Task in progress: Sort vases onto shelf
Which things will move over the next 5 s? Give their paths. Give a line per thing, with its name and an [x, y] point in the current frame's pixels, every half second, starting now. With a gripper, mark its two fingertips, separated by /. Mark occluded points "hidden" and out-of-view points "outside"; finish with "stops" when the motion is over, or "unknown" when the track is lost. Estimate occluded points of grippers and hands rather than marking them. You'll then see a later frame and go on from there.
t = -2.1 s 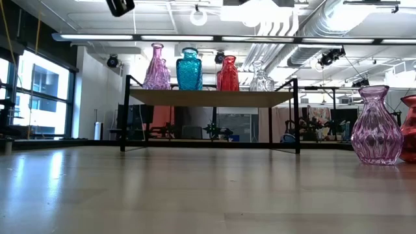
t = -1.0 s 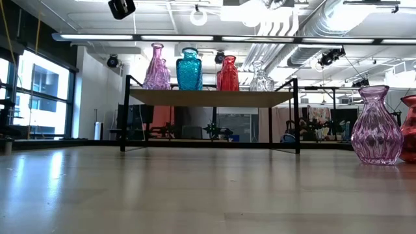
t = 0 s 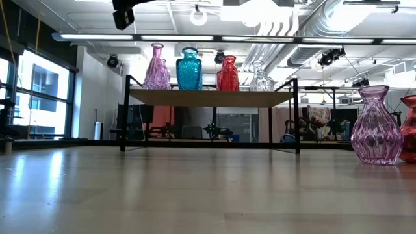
clear glass vase: [283, 3] [286, 17] [288, 31] [285, 44] [278, 56] [271, 68] [268, 73] stops
robot's left gripper: outside [158, 9]/outside stops
robot's right gripper: outside [296, 7]/[302, 20] [280, 24]/[285, 38] [270, 34]/[282, 45] [255, 49]/[272, 56] [254, 68]/[272, 74] [253, 73]/[271, 79] [252, 77]/[269, 82] [251, 79]/[269, 83] [252, 81]/[271, 85] [251, 81]/[272, 87]

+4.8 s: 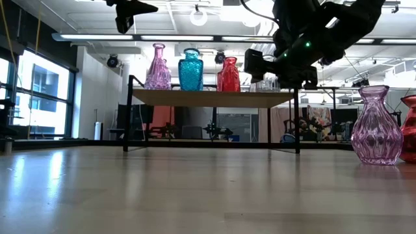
robot's right gripper: [251, 82]/[272, 87] [252, 80]/[273, 86] [251, 81]/[273, 88] [248, 75]/[271, 81] [253, 70]/[278, 75] [255, 62]/[280, 67] [259, 40]/[282, 48] [263, 40]/[282, 55] [258, 61]/[277, 72] [255, 68]/[274, 77] [255, 69]/[273, 78]

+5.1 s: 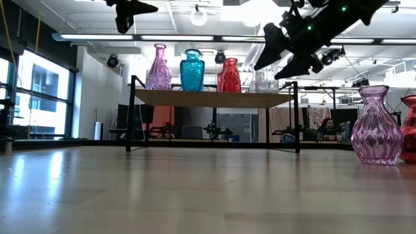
robot's left gripper: [158, 10]/outside [158, 10]/outside [158, 10]/outside [157, 9]/outside [160, 16]/[162, 6] [160, 15]/[162, 5] [160, 15]/[162, 5] [160, 16]/[162, 6] [160, 17]/[162, 7] stops
robot's right gripper: [254, 69]/[273, 78] [254, 57]/[273, 70] outside/[273, 17] outside/[297, 20] [302, 28]/[308, 48] [323, 34]/[330, 58] [378, 53]/[397, 72] [394, 66]/outside [409, 75]/outside [411, 78]/outside outside

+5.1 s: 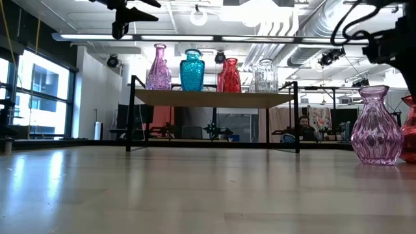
round red glass vase: [412, 131] [413, 131] [414, 131] [415, 129] [415, 123] [415, 114] [412, 106] [388, 80] [353, 66] [313, 57] [270, 56]
robot's right gripper: outside outside outside outside outside outside outside [383, 52]/[383, 52] [363, 44]/[363, 44] [317, 31]/[317, 31] [277, 33]/[277, 33]

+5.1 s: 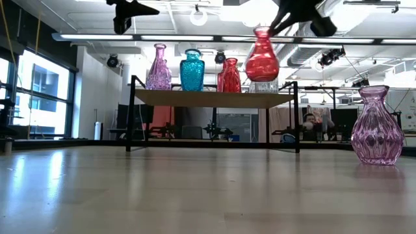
round red glass vase: [262, 56] [241, 52] [241, 57] [240, 61] [244, 87] [305, 122] [379, 143] [400, 149] [396, 150] [396, 150] [400, 150]
robot's left gripper: [160, 12]/[161, 1] [159, 9]/outside [157, 13]/[157, 1] [157, 13]/[157, 2] [154, 18]/[154, 7] [154, 18]/[154, 8] [152, 21]/[152, 11] [149, 26]/[149, 16] stops
robot's right gripper: [270, 34]/[270, 34] [250, 33]/[250, 33] [242, 23]/[242, 23] [238, 31]/[238, 31] [236, 48]/[236, 48] [235, 46]/[235, 46] [238, 33]/[238, 33] [276, 9]/[278, 12] [304, 0]/[325, 26] [373, 43]/[404, 71] [382, 133]/[413, 143]

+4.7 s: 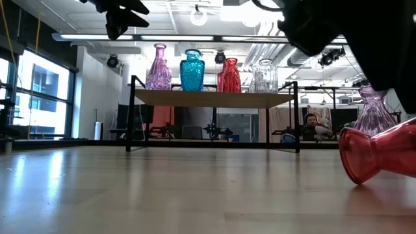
round red glass vase: [397, 150] [401, 149] [399, 147] [388, 142] [343, 110] [285, 72] [247, 51] [237, 29] [251, 6] [260, 15] [258, 40]
robot's right gripper: [383, 91]/[414, 110] [377, 159]/[406, 164] [363, 168]/[378, 168] [365, 167]/[377, 167] [321, 135]/[332, 136] [249, 71]/[258, 74] [230, 46]/[237, 49] [227, 22]/[233, 25] outside outside [254, 24]/[257, 29]

